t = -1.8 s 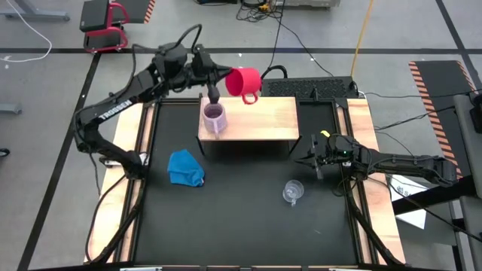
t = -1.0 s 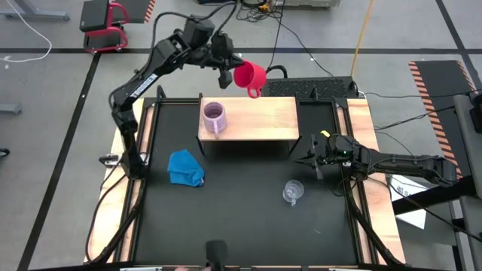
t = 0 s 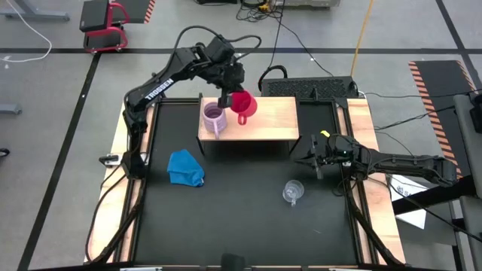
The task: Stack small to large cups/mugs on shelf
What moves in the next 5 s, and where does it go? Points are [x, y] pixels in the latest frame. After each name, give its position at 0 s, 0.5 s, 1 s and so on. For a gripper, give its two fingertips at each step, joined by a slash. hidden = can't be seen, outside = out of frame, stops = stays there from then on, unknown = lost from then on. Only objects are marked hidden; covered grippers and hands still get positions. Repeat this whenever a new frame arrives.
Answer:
red mug: [244, 106] [243, 113] [242, 120] stops
left gripper: [242, 96]/[243, 92] [241, 102]/[242, 99] [240, 110]/[242, 106] [240, 110]/[242, 106] [240, 110]/[242, 106] [240, 109]/[242, 106] [240, 109]/[242, 105] [240, 111]/[243, 103] [238, 109]/[242, 101] [222, 90]/[227, 82] [207, 89]/[209, 84]

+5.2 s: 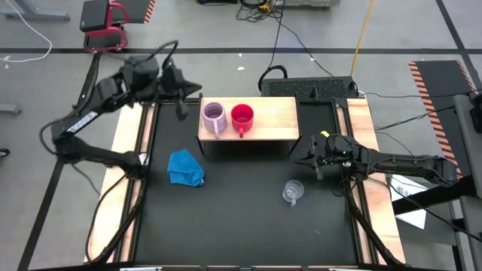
left gripper: [201, 89]/[201, 85] [195, 110]/[194, 108] [192, 129]/[191, 127] [193, 141]/[192, 138] [194, 144]/[193, 142] [195, 147]/[194, 145] [195, 149]/[194, 148] [195, 150]/[195, 149] stops
right gripper: [294, 162]/[294, 160] [294, 162]/[294, 160] [295, 162]/[295, 160] [295, 164]/[295, 161] [297, 168]/[296, 166] [298, 173]/[297, 171] [299, 179]/[296, 174] [299, 184]/[294, 175] [297, 187]/[293, 176] stops

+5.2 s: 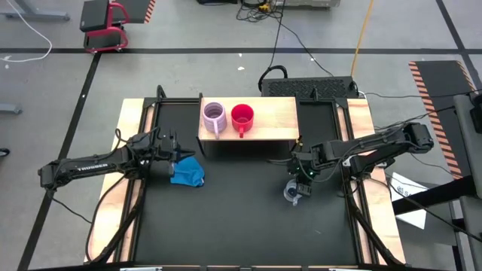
small clear cup: [293, 192] [294, 193] [291, 187] [293, 188] [293, 188] [290, 184] [286, 181] [287, 160] [287, 143] [285, 124] [285, 112]
right gripper: [294, 185]/[293, 180] [296, 184]/[294, 181] [294, 177]/[292, 174] [296, 178]/[294, 175] [296, 178]/[295, 175] [295, 174]/[294, 171] [293, 170]/[292, 167] [294, 150]/[294, 147] [293, 132]/[293, 129] [290, 114]/[290, 111] [289, 102]/[288, 99]

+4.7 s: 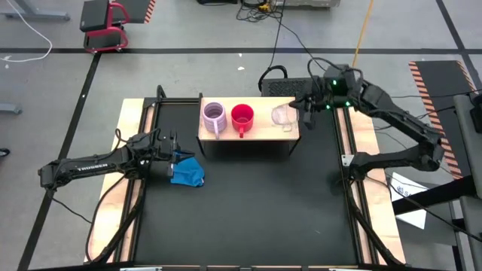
small clear cup: [285, 116] [285, 109] [285, 102] [284, 107] [282, 111] [282, 112] [280, 117] [281, 119] stops
right gripper: [289, 106]/[289, 103] [288, 100]/[288, 97] [287, 93]/[286, 90] [285, 98]/[284, 95] [284, 102]/[282, 99] [284, 103]/[282, 100] [282, 108]/[282, 105] [283, 110]/[282, 107] stops

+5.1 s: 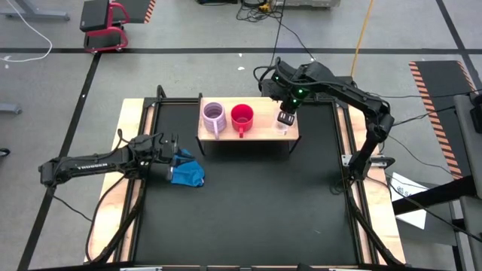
right gripper: [282, 114]/[282, 108] [282, 115]/[283, 107] [279, 108]/[279, 99] [281, 106]/[279, 98] [296, 121]/[294, 117] [302, 145]/[302, 142] [302, 148]/[302, 147] [299, 149]/[299, 147] [298, 155]/[298, 154] [301, 161]/[300, 159] [306, 165]/[305, 163]

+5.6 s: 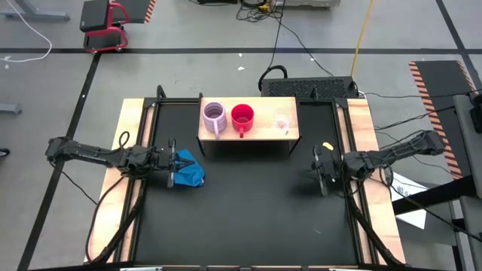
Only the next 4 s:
left gripper: [195, 163]/[195, 162] [195, 163]/[195, 162] [195, 163]/[195, 162] [191, 164]/[191, 162] [188, 159]/[188, 158] [187, 156]/[187, 155] [187, 161]/[187, 159] stops
right gripper: [312, 169]/[311, 167] [298, 158]/[298, 157] [295, 165]/[295, 163] [302, 164]/[302, 163] [304, 165]/[304, 164] stops

